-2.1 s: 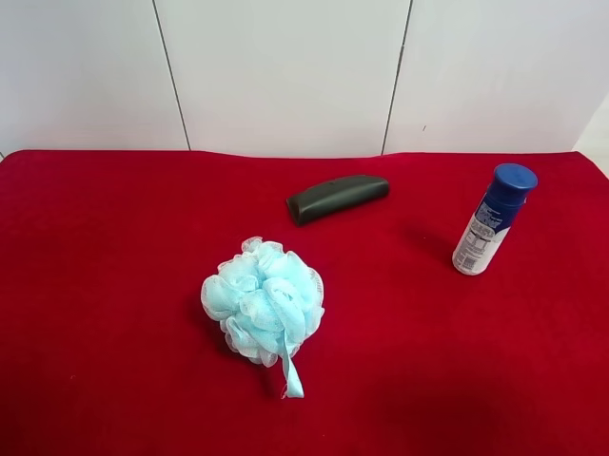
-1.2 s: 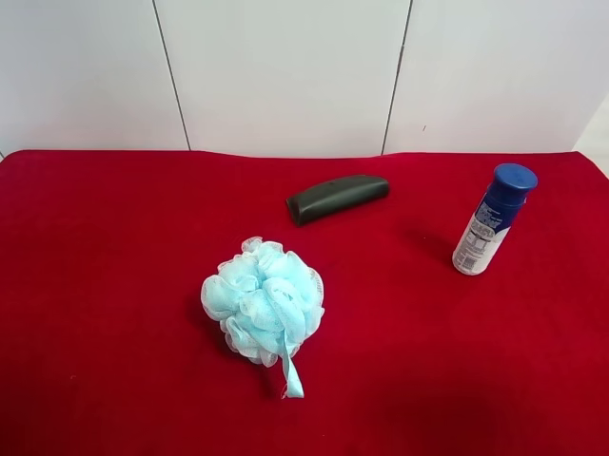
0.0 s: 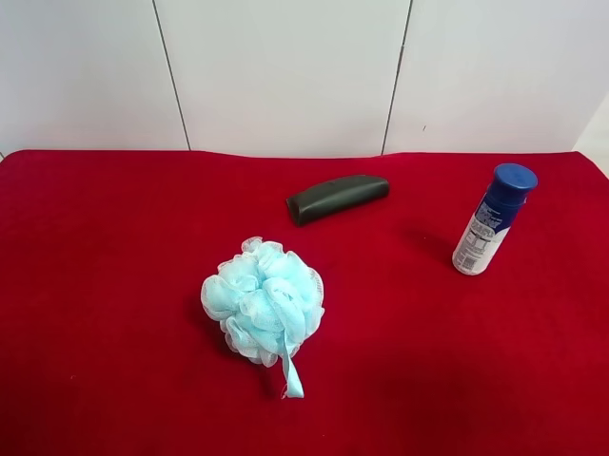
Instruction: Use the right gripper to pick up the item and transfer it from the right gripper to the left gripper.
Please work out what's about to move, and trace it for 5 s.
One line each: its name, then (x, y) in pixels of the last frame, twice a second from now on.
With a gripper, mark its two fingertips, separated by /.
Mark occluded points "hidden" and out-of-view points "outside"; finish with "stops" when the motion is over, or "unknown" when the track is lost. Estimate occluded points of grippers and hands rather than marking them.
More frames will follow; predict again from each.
white bottle with blue cap: (492, 222) (492, 222) (492, 222) (492, 222) (492, 222) (492, 222) (492, 222) (498, 215) (499, 195) (494, 177) (454, 175)
right gripper: outside (599, 147)/(607, 157) (511, 132)/(607, 137) (496, 167)/(591, 169) (484, 191)/(570, 192) (472, 206)/(553, 205) (477, 213)/(539, 211) (487, 207)/(528, 207) (486, 188)/(530, 190) (479, 169)/(526, 172) (440, 162)/(485, 169)

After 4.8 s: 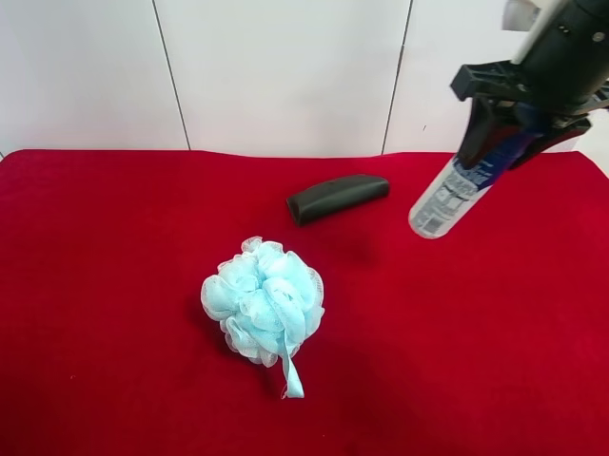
white bottle with blue cap: (479, 173) (417, 178) (383, 171) (362, 155) (344, 139) (324, 124) (308, 128) (245, 170) (218, 173) (222, 174) (227, 175)
left gripper: outside outside outside outside (19, 336)/(0, 237) (110, 266)/(62, 176) (170, 235)/(126, 147) (192, 247)/(155, 145) (206, 267)/(172, 160) (206, 260)/(174, 163) (206, 253)/(177, 166)
right gripper: (462, 164)/(510, 168) (406, 158)/(448, 169) (381, 144)/(420, 162) (364, 128)/(400, 150) (349, 110)/(382, 137) (333, 89)/(365, 124) (317, 93)/(350, 127) (253, 135)/(288, 164) (218, 130)/(257, 161) (222, 135)/(260, 164) (225, 139)/(263, 166)

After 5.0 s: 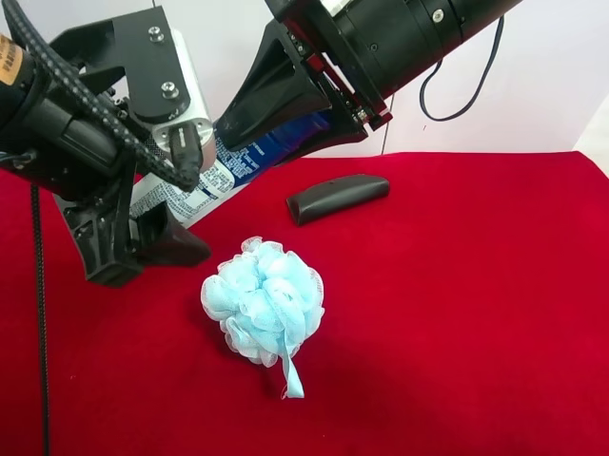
left gripper: (206, 253)/(177, 166) (205, 234)/(184, 178) stops
right gripper: (226, 140)/(264, 166) (226, 141)/(264, 167) (206, 128)/(293, 162) (235, 147)/(319, 169) (299, 162)/(375, 161) (429, 205)/(518, 184) (561, 340)/(607, 328) outside outside outside outside

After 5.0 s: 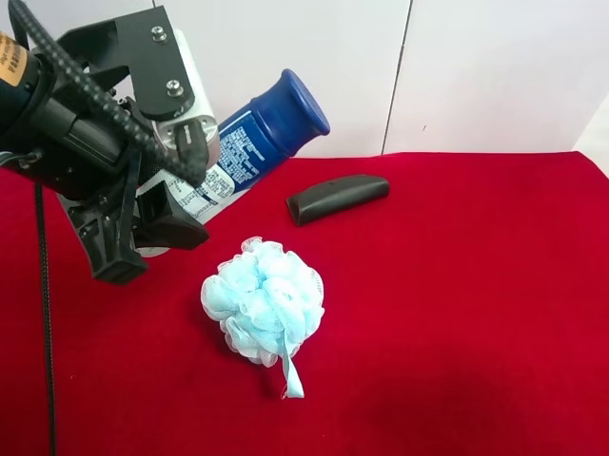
white bottle with blue cap: (231, 167) (147, 143) (98, 153) (110, 194) (133, 227) (145, 250) (148, 262) stops
left gripper: (205, 237)/(186, 180) (149, 205)/(118, 167) (111, 205)/(75, 175) (119, 236)/(88, 211) (140, 262)/(111, 240) (152, 281)/(123, 262) (155, 293)/(125, 274) (168, 295)/(111, 278) (154, 257)/(85, 234) (94, 212)/(16, 185) outside

